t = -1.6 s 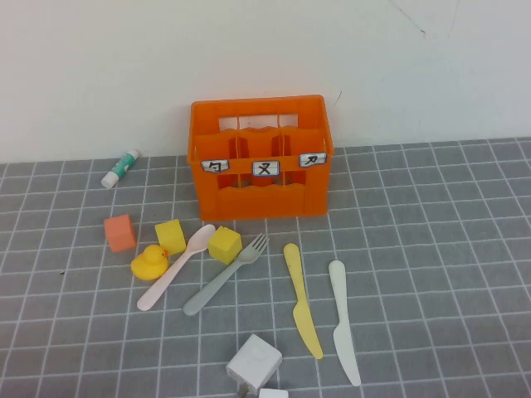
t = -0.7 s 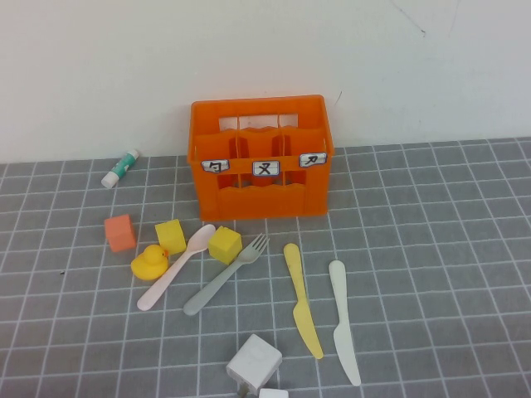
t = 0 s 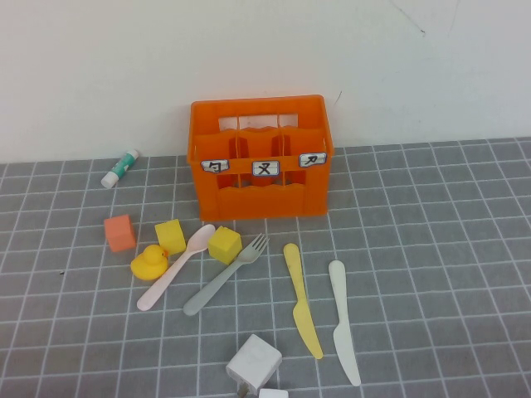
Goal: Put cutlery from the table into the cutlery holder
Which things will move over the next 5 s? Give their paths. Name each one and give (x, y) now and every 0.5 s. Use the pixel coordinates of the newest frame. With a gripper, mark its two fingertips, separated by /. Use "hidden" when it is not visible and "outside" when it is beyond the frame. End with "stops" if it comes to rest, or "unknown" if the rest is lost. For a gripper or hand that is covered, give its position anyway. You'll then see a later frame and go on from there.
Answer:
pink spoon: (178, 265) (178, 265) (178, 265) (178, 265) (178, 265) (178, 265) (178, 265) (178, 268) (179, 271) (166, 240) (156, 178)
grey fork: (226, 274) (226, 274) (226, 274) (226, 274) (226, 274) (226, 274) (226, 274) (228, 276) (230, 278) (232, 280) (234, 281)
robot's left gripper: outside outside (13, 367)/(13, 367) outside (76, 274)/(86, 280) (141, 273)/(167, 289) (166, 257)/(187, 271) (171, 262)/(190, 277) (176, 270)/(189, 280) (170, 269)/(176, 273) (148, 182)/(156, 188)

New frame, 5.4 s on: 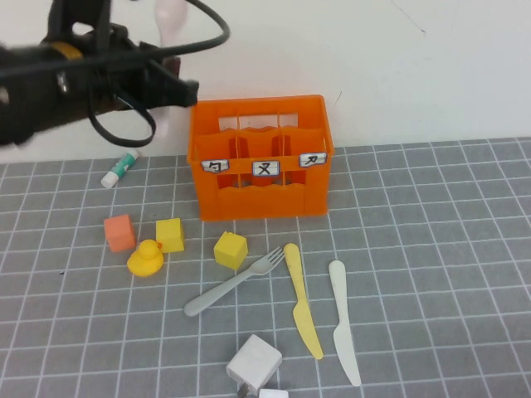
pink spoon: (168, 56) (154, 54) (197, 91) (205, 104) (218, 142) (226, 159) (223, 155) stops
robot's left gripper: (169, 63)/(179, 65) (160, 56)/(170, 54) (198, 97)/(206, 97) (203, 110)/(211, 110) (204, 117)/(214, 117) (191, 93)/(216, 93) (162, 97)/(165, 98) (166, 266)/(166, 266) (204, 299)/(204, 299) (231, 282)/(243, 301) (230, 281)/(245, 299)

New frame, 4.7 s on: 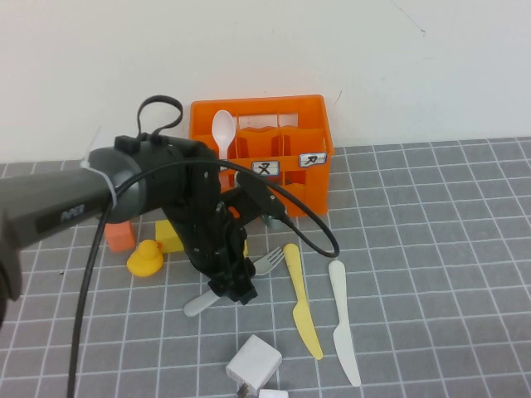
grey fork: (234, 281) (235, 284) (238, 294) (243, 315) (243, 237) (229, 126) (222, 101) (243, 100) (256, 107) (256, 125) (256, 143)
robot's left gripper: (227, 277)/(241, 296) (234, 277)/(248, 294) (238, 288)/(243, 294) (246, 312)/(252, 317) (250, 250)/(257, 255) (197, 100)/(207, 99) (226, 74)/(235, 74) (252, 76)/(260, 76) (245, 104)/(266, 105) (232, 70)/(236, 70) (155, 161)/(155, 161)

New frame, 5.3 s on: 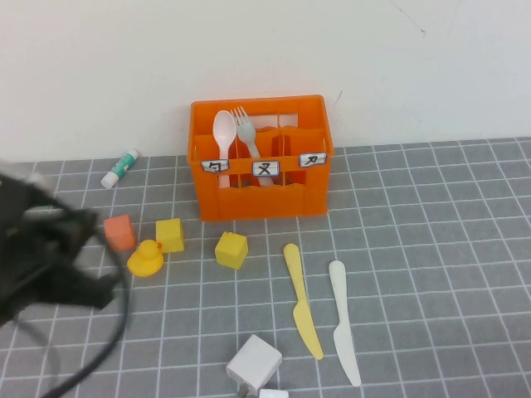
robot's left gripper: (91, 217)/(92, 217) outside outside outside stops
robot's right gripper: outside outside outside outside outside outside outside outside outside (424, 314)/(424, 314) (303, 300)/(310, 295)

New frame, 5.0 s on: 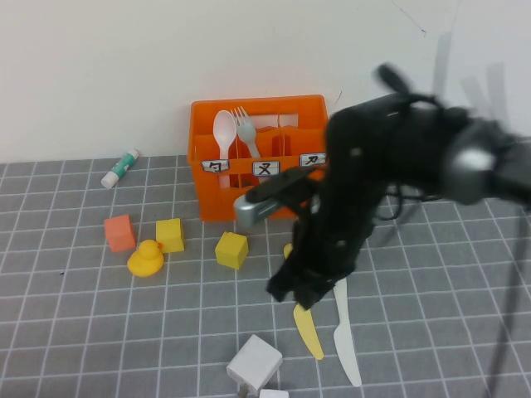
yellow knife: (303, 302) (302, 302) (301, 302) (303, 290) (296, 262) (306, 166) (325, 65) (317, 106) (309, 148) stops
white knife: (344, 323) (344, 323) (344, 323) (350, 323) (359, 323) stops
robot's right gripper: (303, 300)/(310, 295) (289, 292)/(315, 278) (275, 291)/(300, 280) (292, 288)/(300, 283) (274, 254)/(282, 248) (304, 154)/(314, 151) (315, 33)/(326, 30) (292, 75)/(302, 73) (300, 111)/(327, 104) (353, 142)/(378, 124) (371, 279)/(388, 262)

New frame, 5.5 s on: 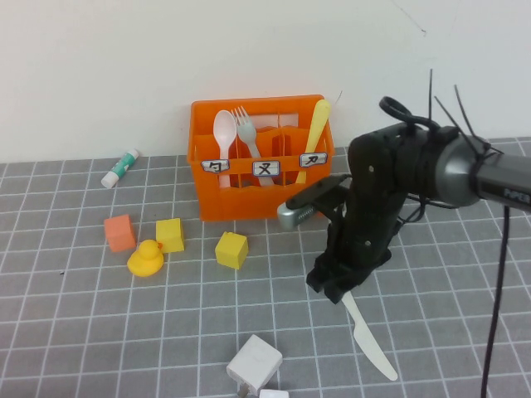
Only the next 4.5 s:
white knife: (359, 323) (361, 317) (353, 280) (331, 197) (308, 113) (297, 102) (293, 140) (292, 148) stops
robot's right gripper: (330, 297)/(350, 281) (335, 295)/(354, 280) (304, 278)/(315, 271) (326, 77)/(342, 70) (314, 35)/(330, 31) (296, 76)/(312, 72) (313, 51)/(334, 47) (418, 102)/(418, 102) outside outside

